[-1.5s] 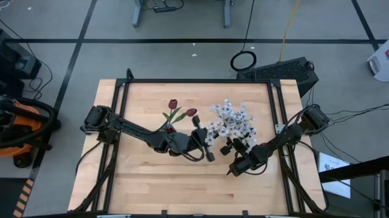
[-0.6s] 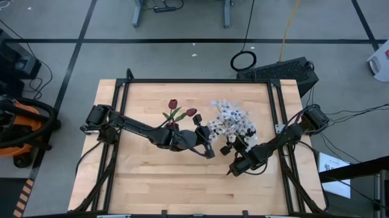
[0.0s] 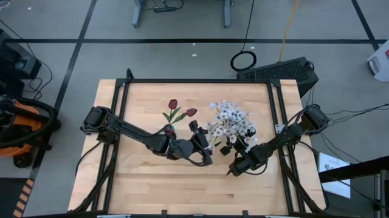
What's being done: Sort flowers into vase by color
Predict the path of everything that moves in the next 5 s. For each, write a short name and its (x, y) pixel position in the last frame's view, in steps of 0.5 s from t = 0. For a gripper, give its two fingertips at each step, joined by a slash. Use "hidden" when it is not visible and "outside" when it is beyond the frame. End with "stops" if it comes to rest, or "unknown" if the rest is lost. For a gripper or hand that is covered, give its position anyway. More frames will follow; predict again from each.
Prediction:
white flower bunch: (230, 125) (231, 124) (232, 124) (232, 124) (231, 126) (225, 136) (223, 140) (230, 131) (232, 125) (236, 120) (239, 118)
robot's left gripper: (216, 130)/(221, 141) (219, 128)/(221, 133) (221, 131)/(221, 131) (219, 129)/(221, 134) (208, 132)/(214, 144) (200, 133)/(207, 145) (197, 132)/(205, 144) (197, 132)/(204, 144) (207, 151)/(209, 164) (213, 145)/(217, 157) (215, 143)/(220, 155)

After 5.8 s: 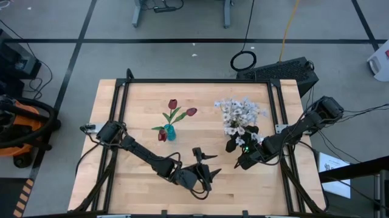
robot's left gripper: (217, 156)/(221, 169) (217, 156)/(220, 169) (217, 156)/(220, 169) (216, 156)/(220, 169) (212, 161)/(214, 175) stops
robot's right gripper: (228, 129)/(231, 127) (227, 130)/(232, 127) (225, 132)/(232, 127) (225, 138)/(233, 130) (229, 144)/(236, 136) (225, 146)/(234, 137) (224, 141)/(232, 134) (224, 139)/(232, 133) (226, 151)/(232, 143) (226, 135)/(235, 128) (226, 139)/(233, 133)

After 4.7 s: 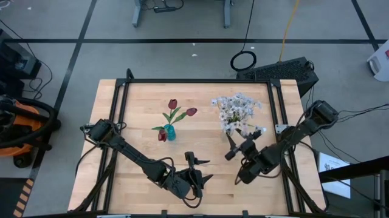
robot's left gripper: (210, 161)/(212, 175) (210, 161)/(212, 175) (210, 161)/(213, 175) (210, 161)/(213, 175) (210, 161)/(213, 175) (210, 161)/(213, 175) (208, 163)/(211, 177) (196, 166)/(197, 180) (174, 168)/(175, 172) (173, 176)/(173, 176) (185, 181)/(185, 181)
robot's right gripper: (226, 132)/(234, 127) (229, 136)/(235, 130) (231, 130)/(237, 125) (231, 126)/(233, 125) (231, 127)/(232, 127) (230, 128)/(232, 127) (229, 138)/(233, 133) (232, 153)/(236, 147) (241, 156)/(243, 152) (251, 155)/(251, 155) (243, 168)/(243, 168)

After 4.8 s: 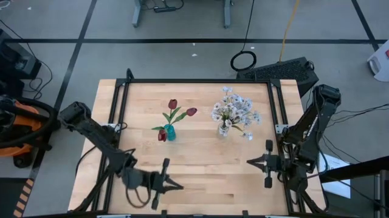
robot's left gripper: (183, 190)/(183, 190) (178, 177)/(178, 177) (166, 167)/(166, 167) (159, 161)/(159, 161) (157, 156)/(157, 156) (155, 153)/(155, 153) (155, 148)/(155, 148) (153, 145)/(153, 145) (151, 143)/(151, 143) (150, 139)/(150, 139) (151, 136)/(151, 136)
robot's right gripper: (247, 161)/(247, 161) (240, 164)/(240, 164) (242, 157)/(242, 157) (244, 158)/(244, 158) (243, 158)/(243, 158) (244, 158)/(244, 158) (245, 157)/(245, 157) (248, 156)/(248, 156) (251, 155)/(251, 155) (254, 152)/(254, 152) (252, 149)/(252, 149)

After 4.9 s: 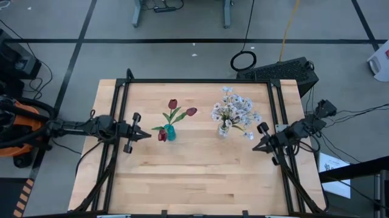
robot's right gripper: (253, 150)/(253, 150) (248, 143)/(248, 143) (246, 139)/(246, 139) (245, 135)/(245, 135) (244, 131)/(244, 131) stops

